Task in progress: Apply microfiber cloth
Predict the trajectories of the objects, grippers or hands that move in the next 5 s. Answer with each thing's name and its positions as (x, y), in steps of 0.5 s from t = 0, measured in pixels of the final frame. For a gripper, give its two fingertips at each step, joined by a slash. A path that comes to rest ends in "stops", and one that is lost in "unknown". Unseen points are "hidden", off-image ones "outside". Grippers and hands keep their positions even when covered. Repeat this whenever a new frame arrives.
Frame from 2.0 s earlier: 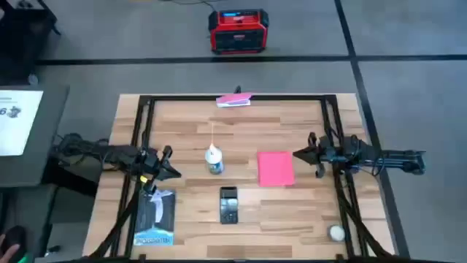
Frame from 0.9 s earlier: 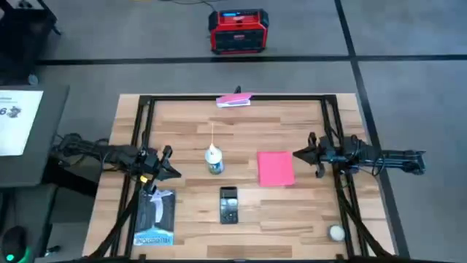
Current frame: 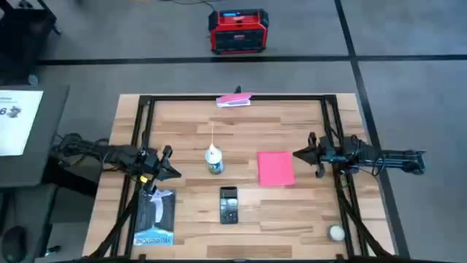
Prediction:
pink microfiber cloth: (276, 168) (276, 168) (276, 168) (276, 168) (276, 168) (276, 168) (276, 168) (274, 181) (274, 196) (275, 202) (275, 202)
right gripper: (293, 153)/(293, 155) (293, 153)/(293, 155) (295, 148)/(295, 151) (283, 146)/(283, 148) (276, 150)/(276, 153) (271, 158)/(271, 161) (273, 164)/(274, 167) (276, 176)/(277, 179) (278, 192)/(280, 195) (269, 193)/(270, 195) (249, 194)/(250, 196)

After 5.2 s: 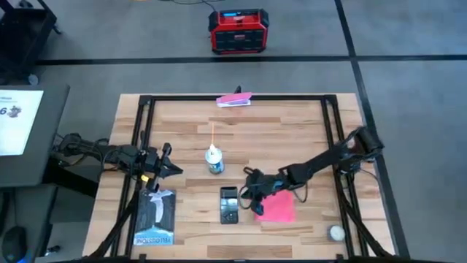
black smartphone: (229, 205) (229, 205) (229, 206) (229, 207) (227, 208) (226, 202) (233, 187) (243, 176) (246, 172) stops
left gripper: (183, 170)/(182, 172) (183, 168)/(183, 170) (184, 167)/(183, 169) (184, 165)/(184, 167) (185, 163)/(185, 165) (185, 162)/(185, 164) (185, 162)/(185, 164) (185, 160)/(185, 163) (186, 152)/(186, 154) (190, 141)/(190, 143) (199, 137)/(199, 139)
right gripper: (242, 195)/(242, 197) (229, 196)/(230, 199) (231, 198)/(233, 201) (230, 201)/(232, 204) (228, 204)/(230, 206) (227, 199)/(228, 202) (232, 185)/(233, 188) (239, 176)/(240, 179) (242, 172)/(243, 175) (243, 170)/(244, 173) (241, 168)/(242, 171)

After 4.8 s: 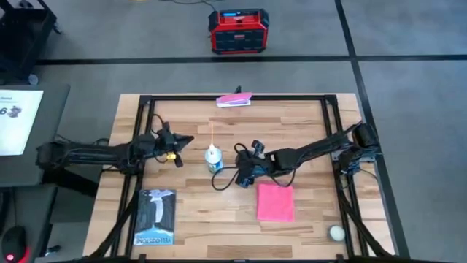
spray can with straw: (215, 160) (215, 160) (215, 160) (216, 167) (217, 174) (218, 180) (218, 183) (219, 186) stops
left gripper: (194, 137)/(194, 139) (207, 138)/(207, 140) (218, 146)/(217, 149) (219, 154)/(218, 157) (220, 161)/(219, 164) (220, 168)/(219, 171) (219, 171)/(218, 174) (218, 175)/(217, 178) (217, 178)/(216, 181) (217, 182)/(216, 185) (217, 186)/(216, 188)

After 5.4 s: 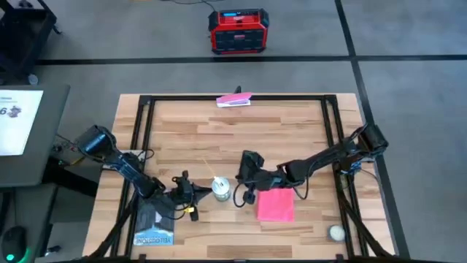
left gripper: (217, 188)/(216, 191) (218, 183)/(218, 185) (211, 176)/(211, 178) (205, 166)/(205, 168) (204, 157)/(204, 159) (206, 150)/(206, 152) (211, 151)/(210, 153) (217, 154)/(216, 157) (223, 157)/(222, 159) stops
right gripper: (236, 176)/(236, 178) (234, 181)/(234, 183) (242, 183)/(242, 186) (250, 178)/(251, 181) (255, 170)/(256, 172) (261, 162)/(262, 164) (261, 164)/(261, 166) (259, 170)/(260, 172) (256, 173)/(257, 175) (256, 166)/(257, 168) (250, 162)/(250, 165)

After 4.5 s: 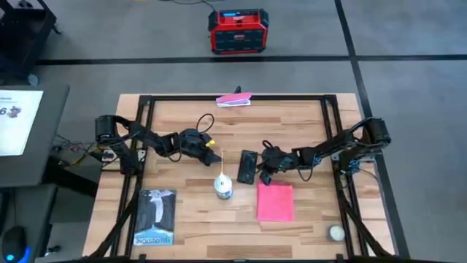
left gripper: (222, 159)/(221, 161) (222, 158)/(221, 160) (222, 157)/(221, 160) (222, 156)/(221, 159) (225, 151)/(227, 160) (231, 153)/(231, 162) (236, 156)/(235, 165) (230, 159)/(229, 165) (233, 158)/(232, 165) stops
right gripper: (256, 166)/(257, 168) (250, 162)/(250, 165) (251, 164)/(252, 167) (253, 166)/(254, 170) (254, 161)/(261, 173) (254, 163)/(262, 174) (255, 163)/(263, 175) (252, 167)/(261, 175) (249, 167)/(260, 175) stops

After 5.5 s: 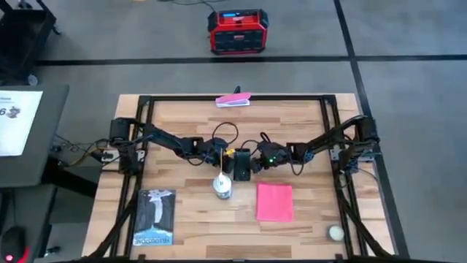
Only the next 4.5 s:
black smartphone: (242, 165) (243, 165) (244, 164) (244, 164) (244, 164) (244, 164) (246, 162) (245, 160) (244, 159) (250, 146)
right gripper: (245, 164)/(254, 172) (245, 164)/(254, 171) (245, 164)/(254, 171) (245, 164)/(254, 172) (245, 164)/(254, 172) (245, 164)/(254, 172) (246, 164)/(252, 170) (246, 163)/(250, 167) (246, 162)/(250, 167) (252, 148)/(255, 153)

